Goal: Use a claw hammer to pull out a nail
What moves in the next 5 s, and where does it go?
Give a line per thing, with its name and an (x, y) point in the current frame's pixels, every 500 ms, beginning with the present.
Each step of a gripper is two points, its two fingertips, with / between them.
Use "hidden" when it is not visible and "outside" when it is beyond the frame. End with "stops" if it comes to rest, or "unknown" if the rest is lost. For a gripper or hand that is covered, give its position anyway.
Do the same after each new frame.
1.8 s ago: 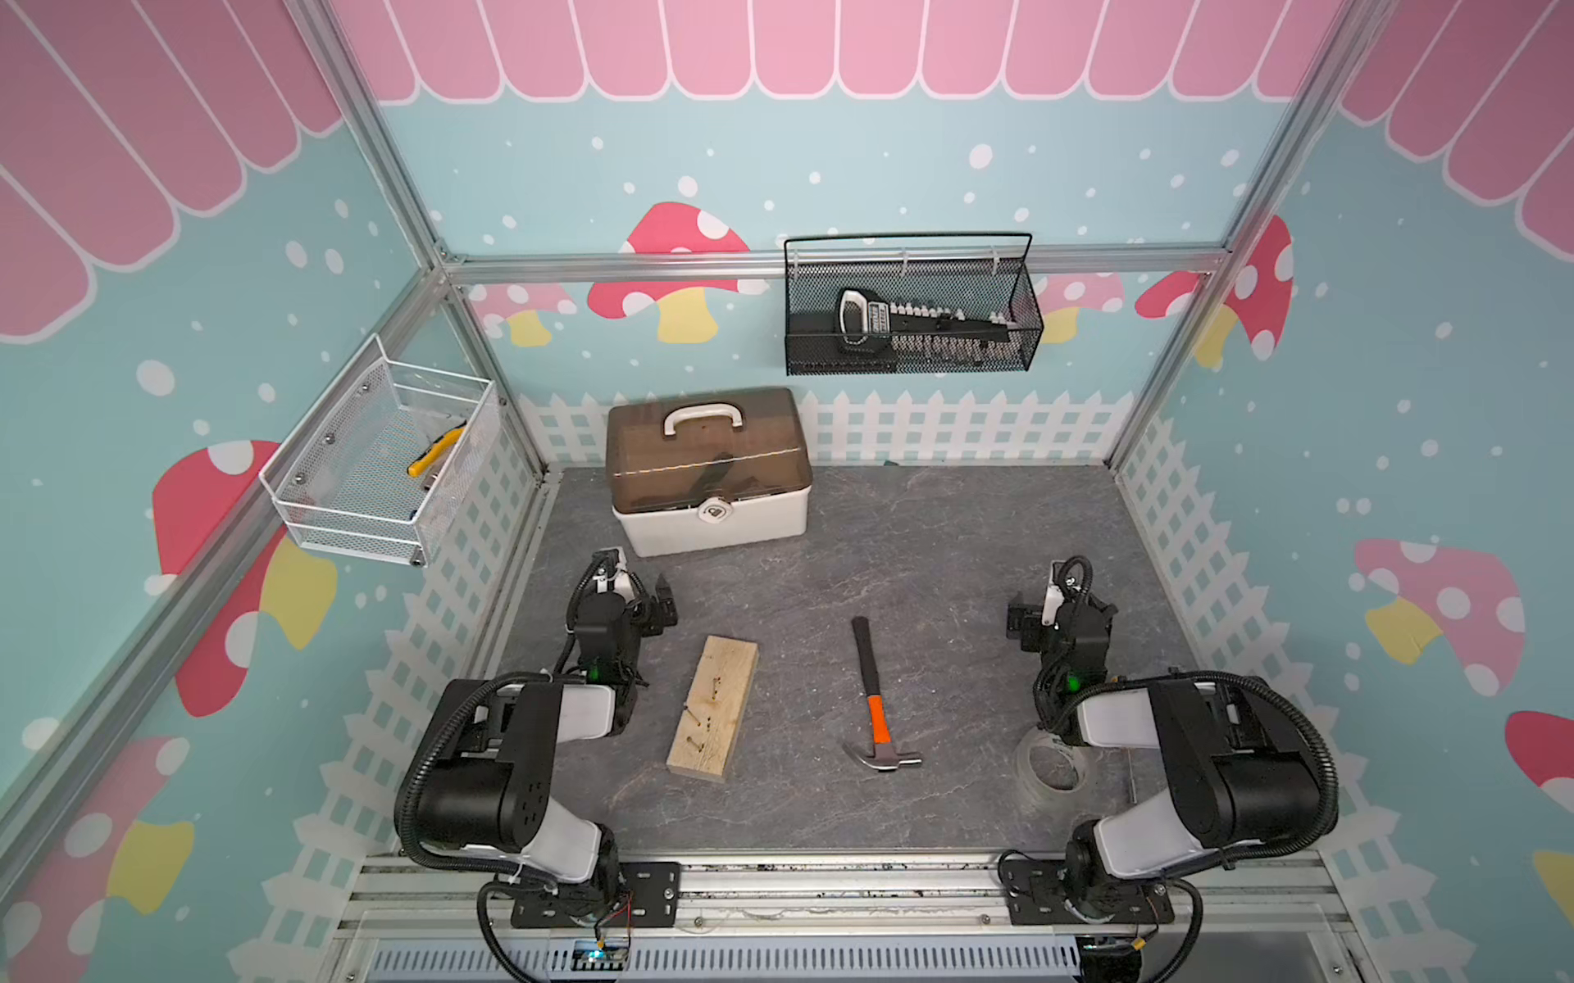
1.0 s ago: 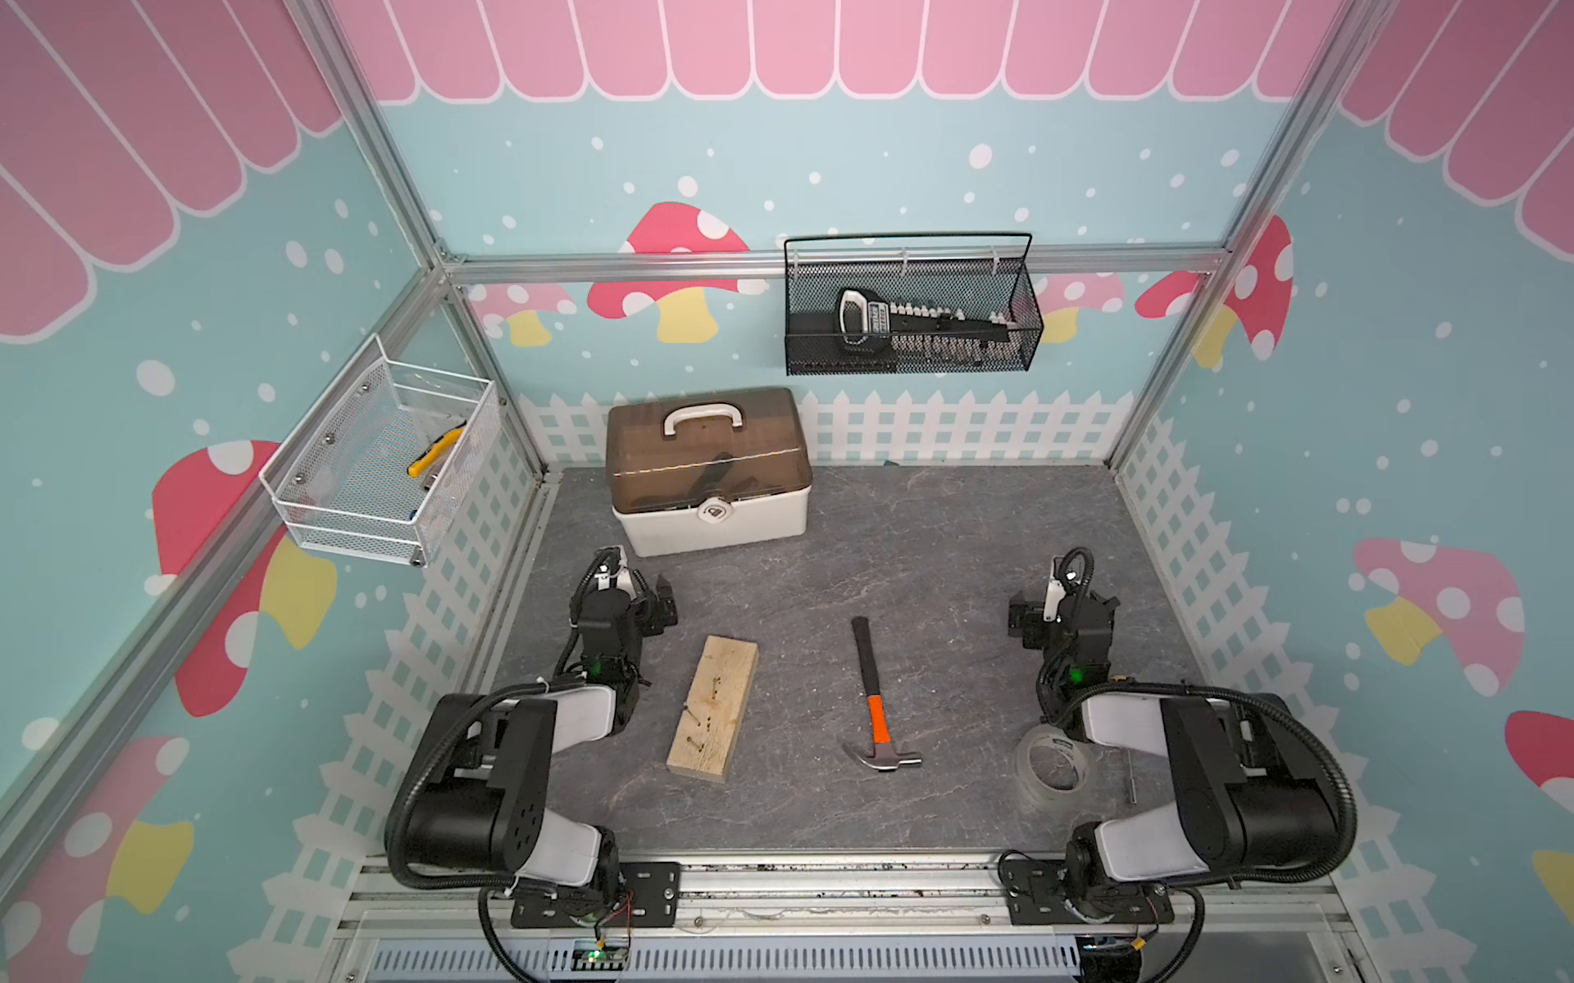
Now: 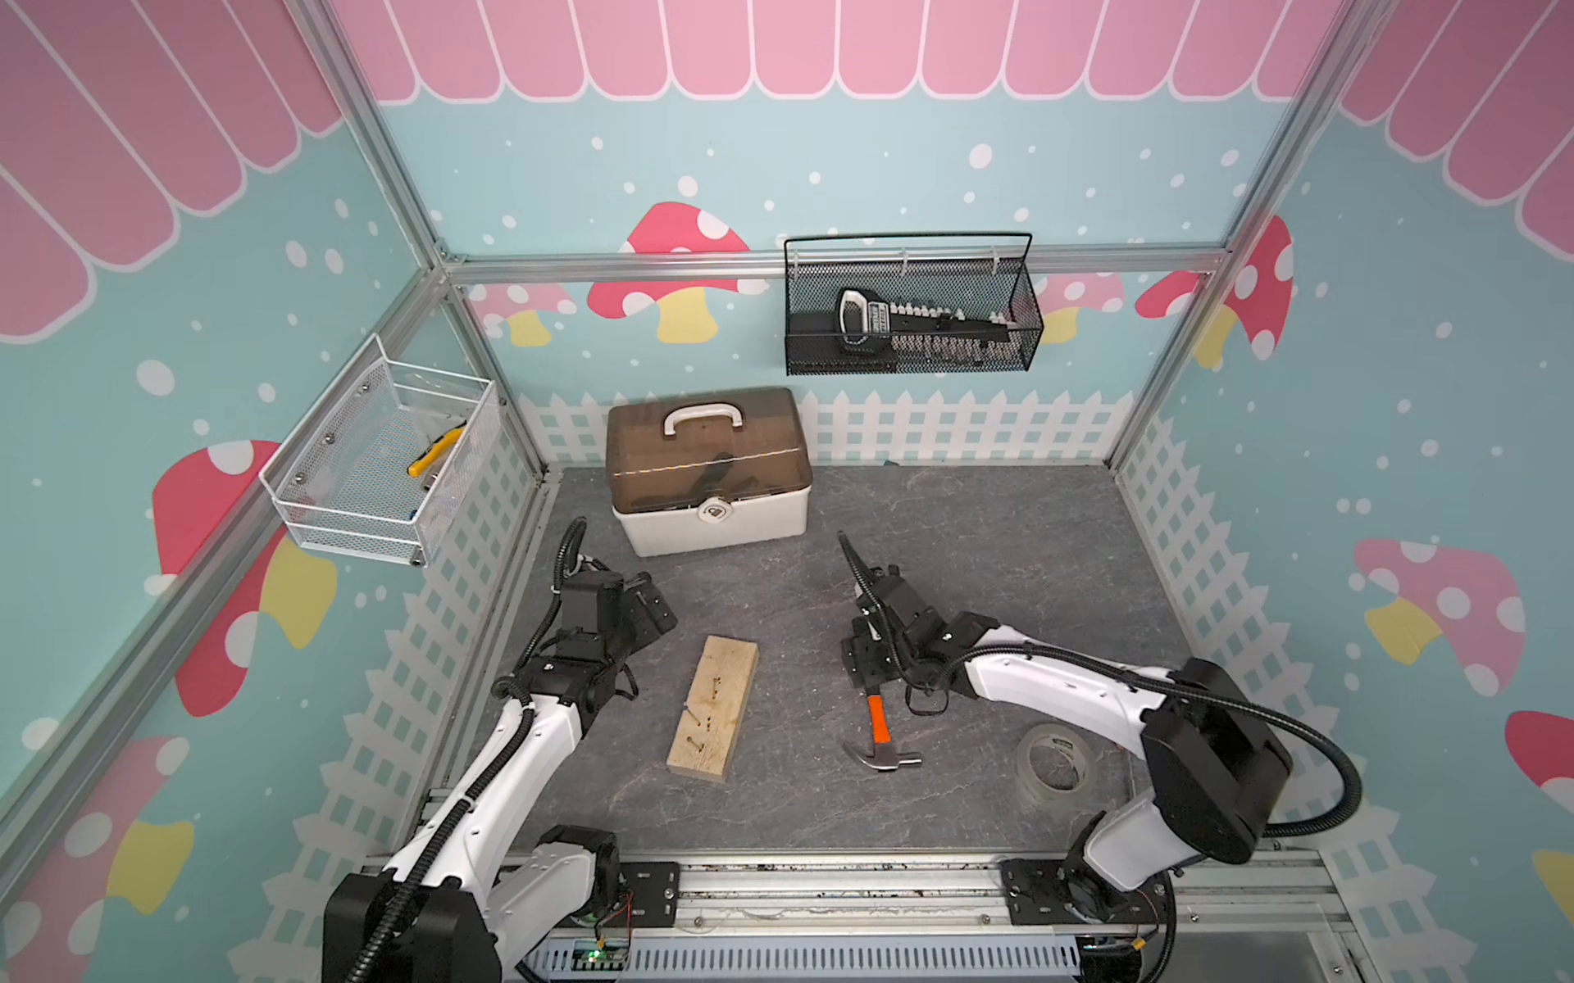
claw hammer with orange and black handle: (876, 700) (881, 699) (922, 690) (954, 683) stops
wooden block: (713, 708) (713, 708) (713, 708) (713, 708) (715, 707) (728, 704) (746, 699) (776, 692) (783, 691) (786, 691) (808, 679)
steel nail: (713, 695) (713, 695) (713, 695) (713, 695) (715, 695) (726, 692) (745, 687) (778, 678) (786, 676) (788, 676) (808, 666)
steel nail: (701, 718) (701, 718) (701, 718) (701, 718) (703, 717) (721, 714) (737, 707) (758, 695) (762, 693) (764, 692) (782, 675)
robot's left gripper: (603, 627)/(659, 596) (610, 632)/(665, 601) (610, 656)/(663, 622) (617, 712)/(654, 677) (643, 762)/(667, 733) (669, 766)/(691, 733) (697, 693)/(715, 666) (792, 638)/(809, 623) (686, 637)/(706, 616) (702, 746)/(717, 732) (729, 718)/(743, 706)
robot's right gripper: (846, 657)/(891, 645) (864, 675)/(892, 668) (894, 669)/(905, 666) (932, 652)/(958, 648) (792, 613)/(830, 600) (732, 655)/(763, 635) (756, 656)/(782, 640) (829, 667)/(858, 654) (830, 652)/(862, 640) (816, 648)/(846, 636) (831, 657)/(860, 647)

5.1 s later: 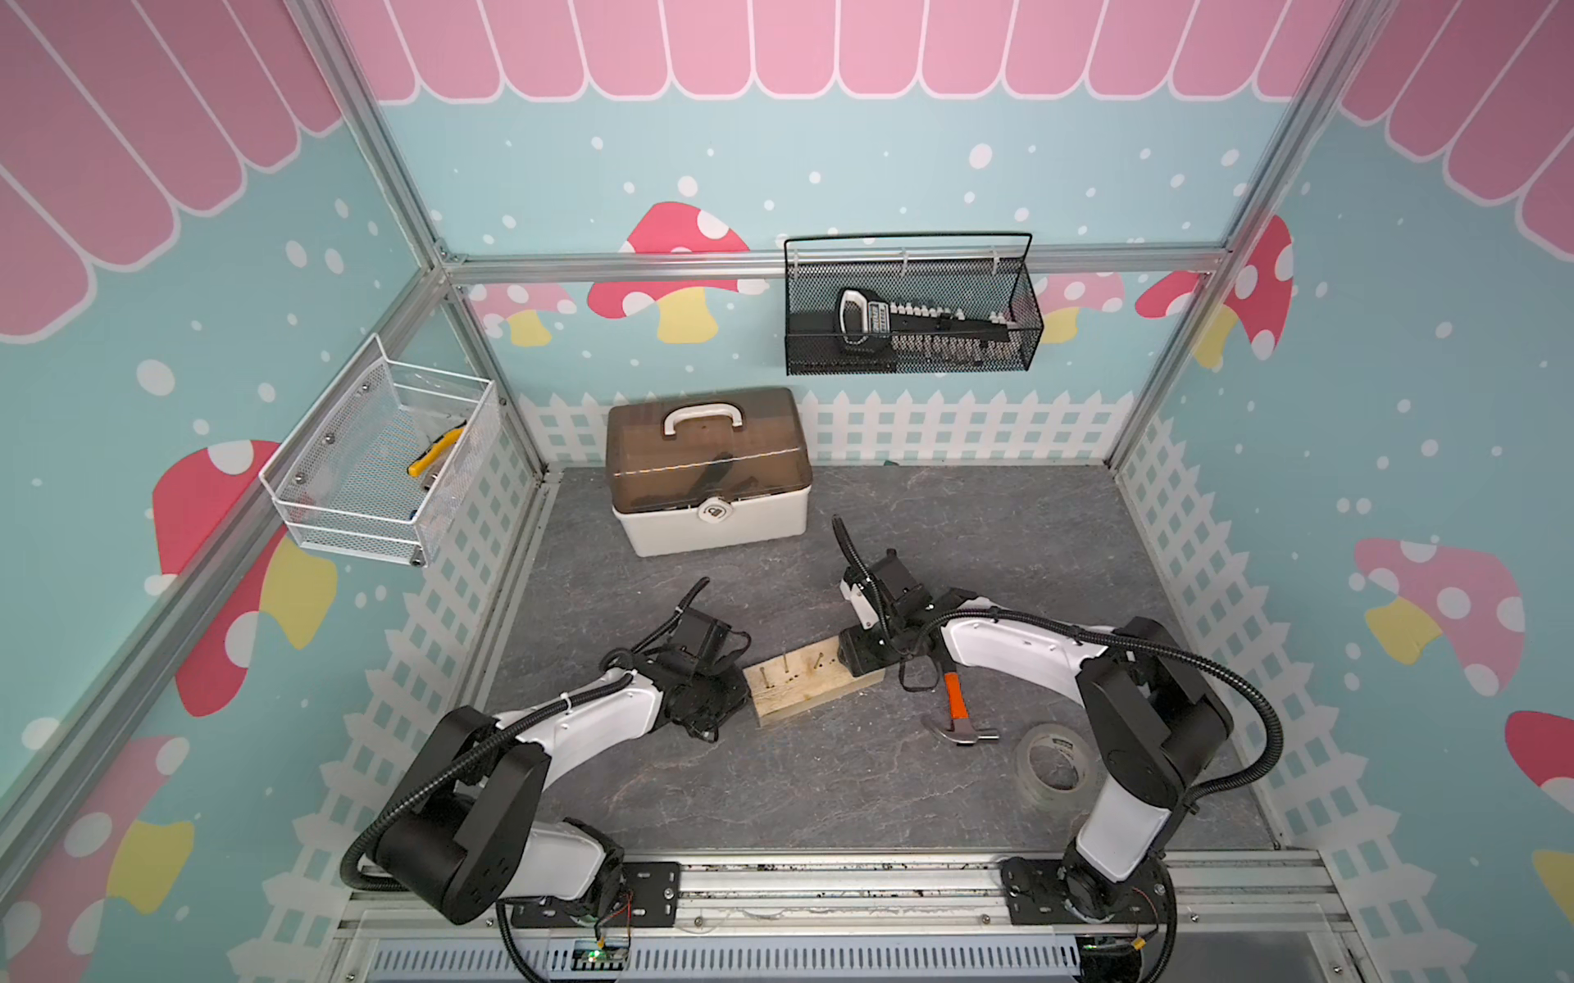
claw hammer with orange and black handle: (954, 683) (954, 683) (954, 683) (955, 683) (967, 672) (971, 661) (974, 661) (969, 659) (969, 666) (973, 664) (980, 649)
robot's left gripper: (735, 708)/(749, 696) (752, 678)/(765, 668) (708, 654)/(744, 628) (729, 658)/(767, 645) (795, 641)/(835, 640) (905, 644)/(944, 655) (967, 643)/(992, 651) (983, 648)/(990, 651) (985, 657)/(992, 660) (987, 656)/(993, 660) (958, 624)/(974, 633)
robot's right gripper: (840, 658)/(869, 648) (865, 661)/(895, 655) (909, 608)/(945, 604) (926, 630)/(957, 624) (939, 629)/(950, 628) (949, 598)/(959, 597) (961, 602)/(971, 602) (964, 605)/(975, 606) (957, 602)/(979, 604) (955, 598)/(967, 599) (981, 585)/(993, 586)

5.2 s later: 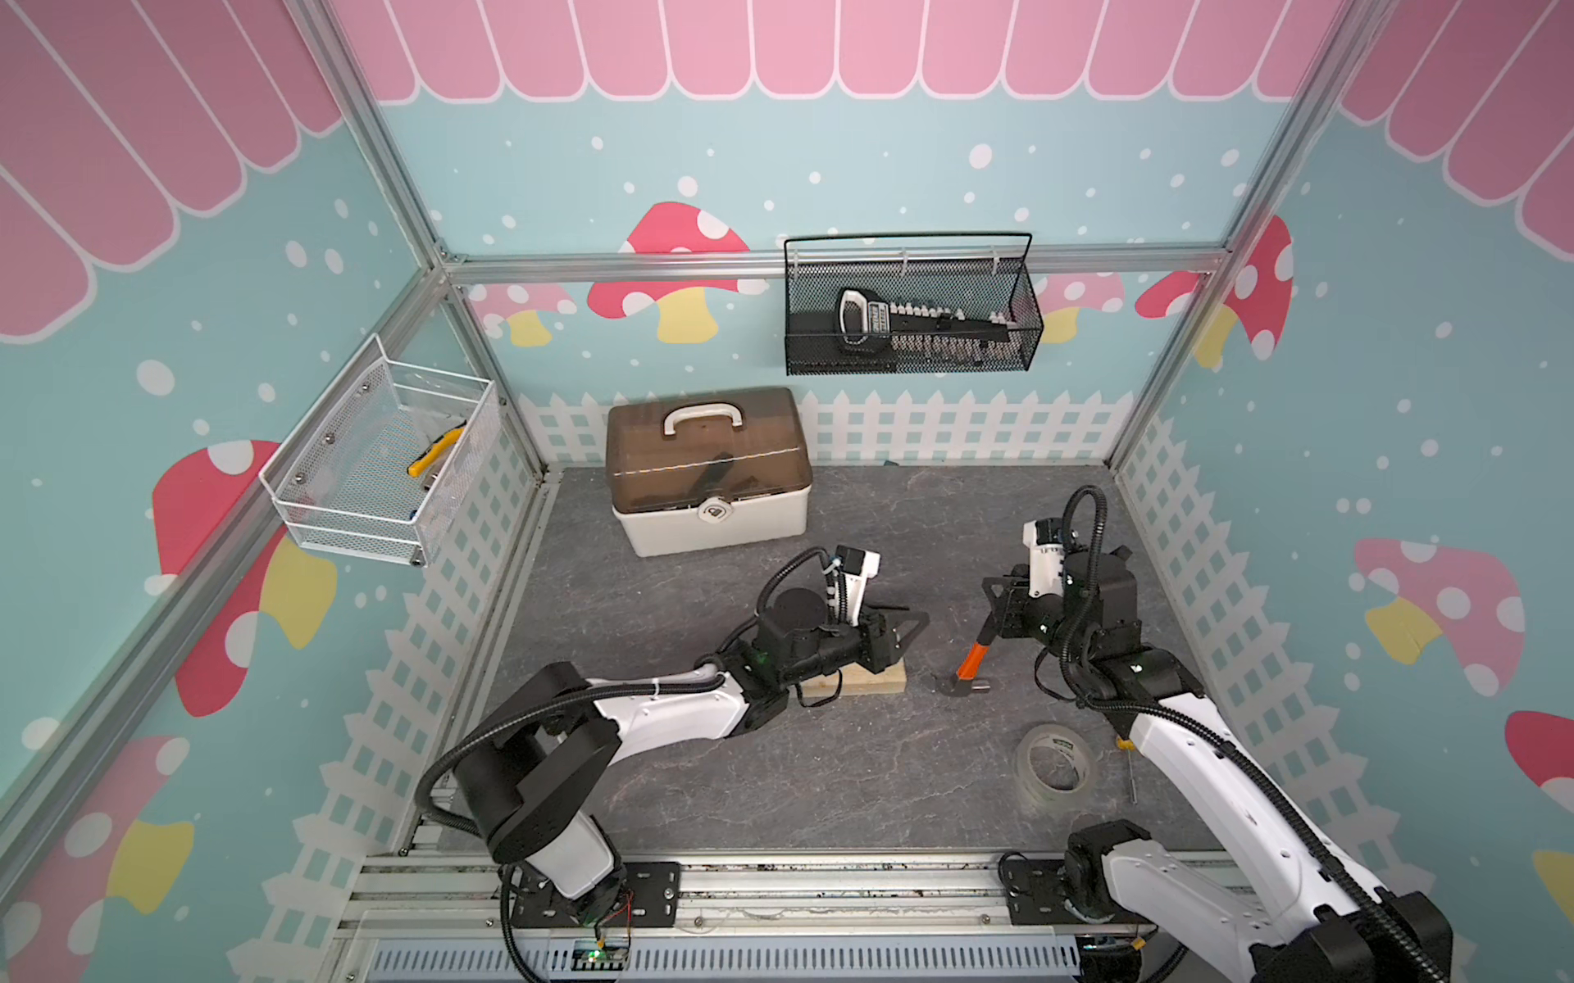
claw hammer with orange and black handle: (984, 639) (967, 619) (922, 627) (873, 629) (850, 629) (846, 629) (839, 627) (867, 629) (886, 624) stops
robot's left gripper: (912, 613)/(928, 620) (785, 594)/(803, 592) (739, 633)/(754, 624) (747, 644)/(759, 636) (761, 658)/(771, 651) (769, 663)/(778, 657) (773, 665)/(782, 660) (772, 667)/(781, 662) stops
robot's right gripper: (986, 580)/(998, 581) (955, 560)/(969, 556) (888, 560)/(903, 554) (850, 567)/(865, 562) (838, 572)/(852, 566) (833, 569)/(847, 564) (826, 561)/(841, 557) (852, 565)/(868, 564) (876, 556)/(891, 556) (881, 554)/(896, 555) (894, 552)/(909, 554)

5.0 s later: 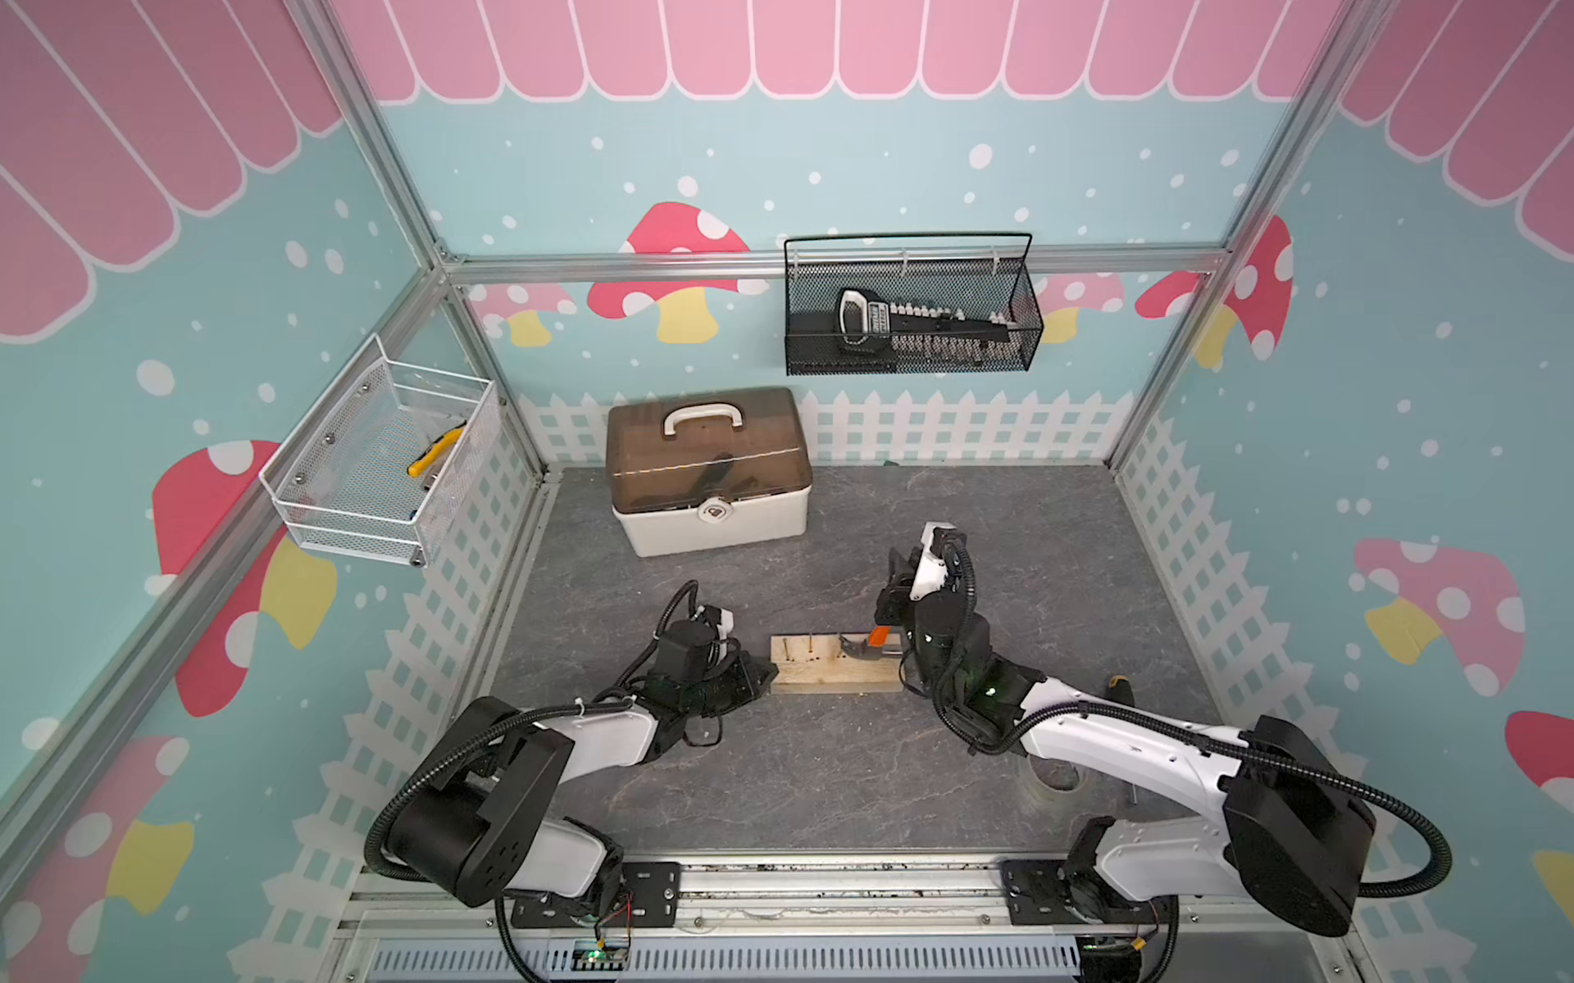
steel nail: (841, 644) (843, 640) (847, 636) (849, 634) (841, 640) (846, 647) (851, 656) (856, 664) (849, 661) (846, 652) (799, 624)
robot's left gripper: (770, 675)/(776, 672) (770, 675)/(775, 672) (770, 675)/(775, 672) (766, 678)/(770, 675) (762, 674)/(771, 672) (827, 652)/(845, 661) (854, 667)/(859, 670) (857, 678)/(859, 679) (854, 684)/(855, 684) (848, 665)/(848, 666) (801, 635)/(802, 636)
robot's right gripper: (893, 553)/(907, 554) (913, 550)/(925, 553) (935, 556)/(946, 560) (929, 551)/(941, 555) (894, 519)/(908, 520) (886, 521)/(900, 521) (885, 527)/(899, 527) (875, 532)/(889, 529) (859, 531)/(872, 527) (859, 540)/(871, 535) (878, 543)/(891, 540)

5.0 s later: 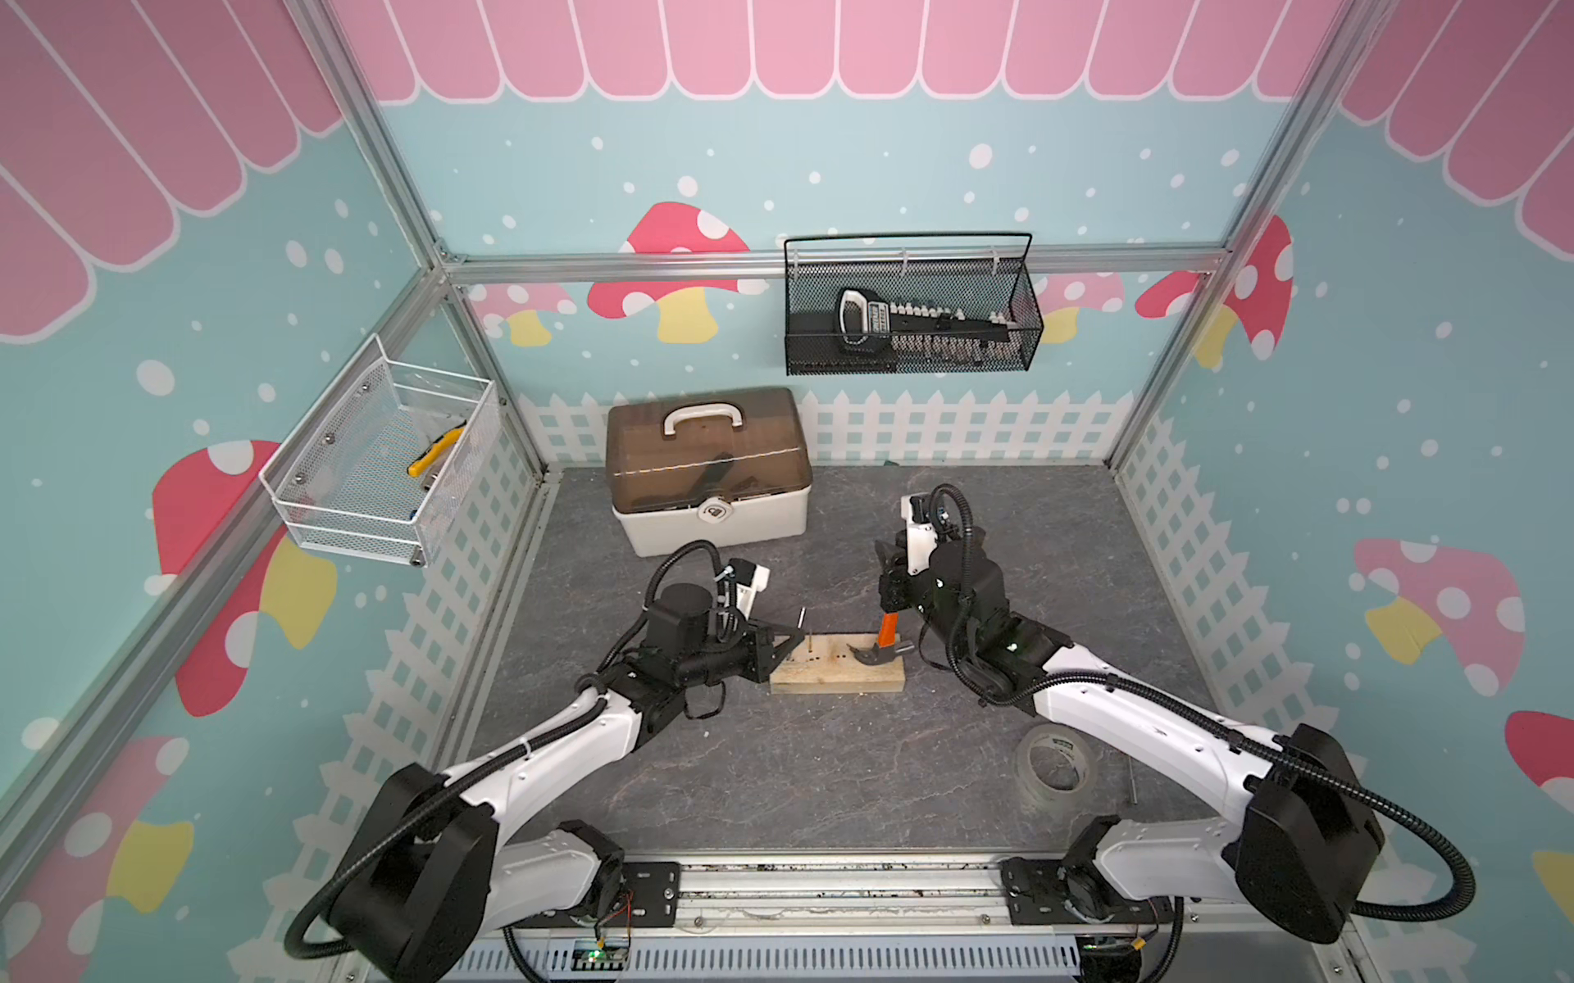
claw hammer with orange and black handle: (890, 614) (880, 624) (853, 627) (837, 627) (829, 627) (824, 627) (825, 629) (821, 627) (838, 629) (861, 624) (867, 618)
robot's left gripper: (801, 635)/(802, 636) (713, 657)/(714, 657) (709, 666)/(714, 663) (715, 663)/(727, 656) (764, 668)/(776, 662) stops
robot's right gripper: (878, 543)/(891, 540) (865, 553)/(880, 552) (841, 553)/(856, 552) (819, 547)/(834, 545) (811, 545)/(826, 542) (804, 540)/(818, 537) (815, 549)/(829, 545) (804, 544)/(818, 541) (832, 544)/(847, 545) (861, 544)/(875, 546) (874, 544)/(888, 547)

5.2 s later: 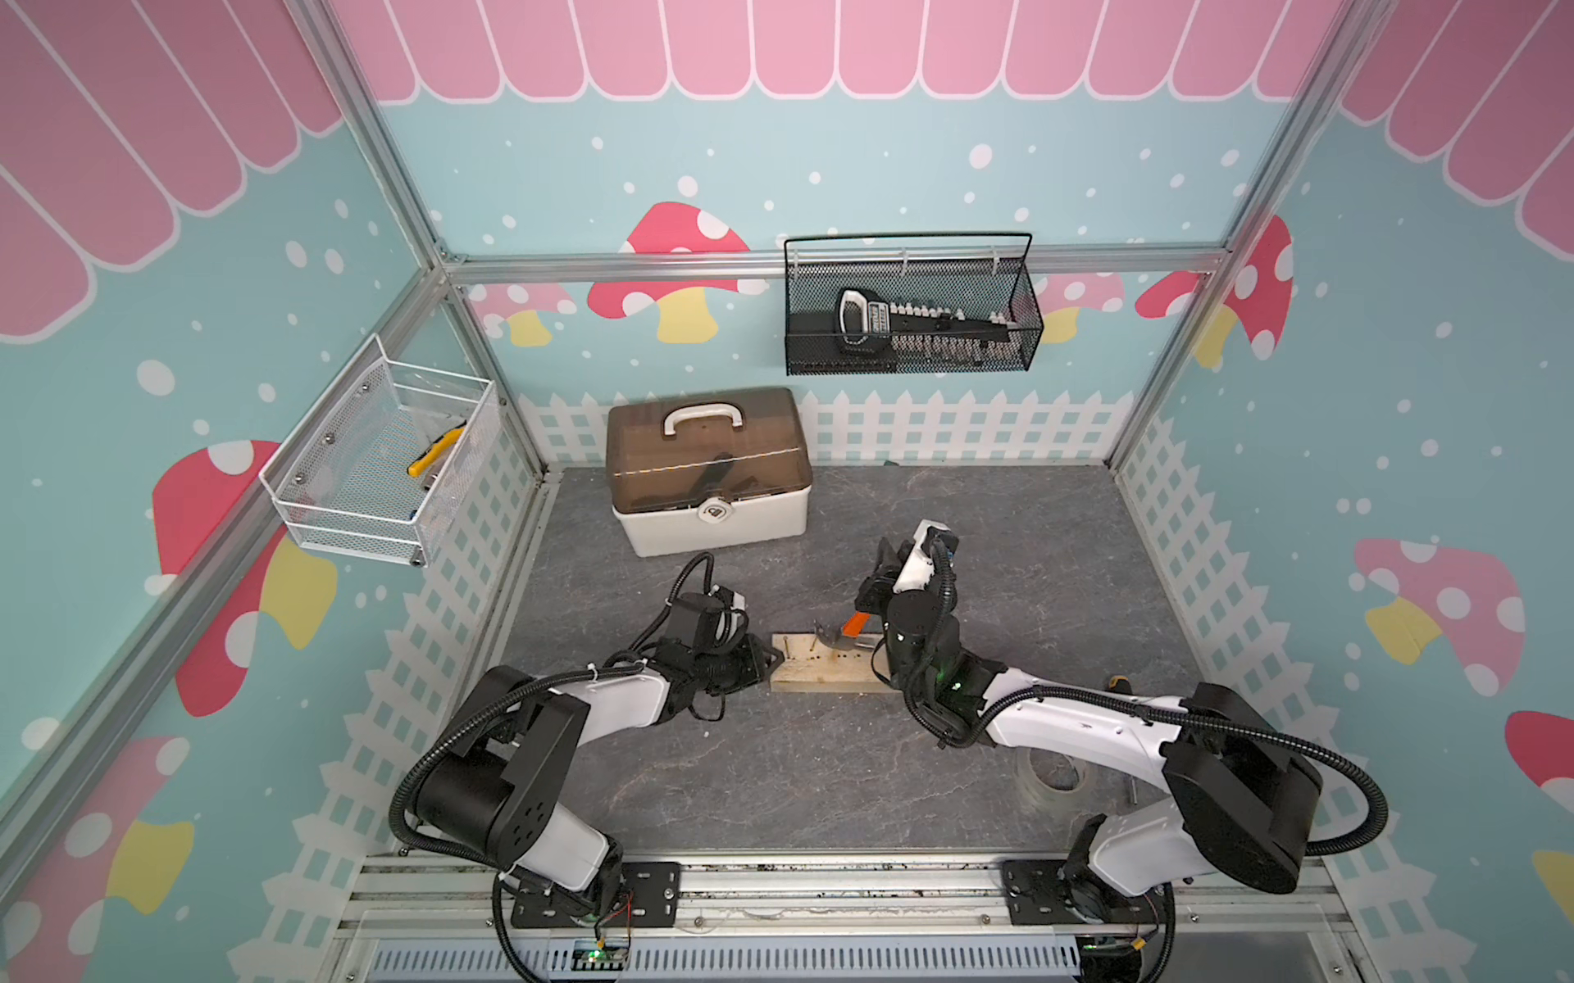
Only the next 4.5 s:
robot's left gripper: (772, 664)/(783, 660) (772, 665)/(782, 660) (772, 665)/(782, 660) (761, 674)/(772, 670) (780, 663)/(804, 667) (814, 663)/(833, 671) (833, 667)/(835, 669) stops
robot's right gripper: (884, 544)/(897, 548) (900, 545)/(913, 549) (916, 553)/(927, 559) (905, 522)/(918, 526) (875, 503)/(890, 504) (865, 522)/(879, 522) stops

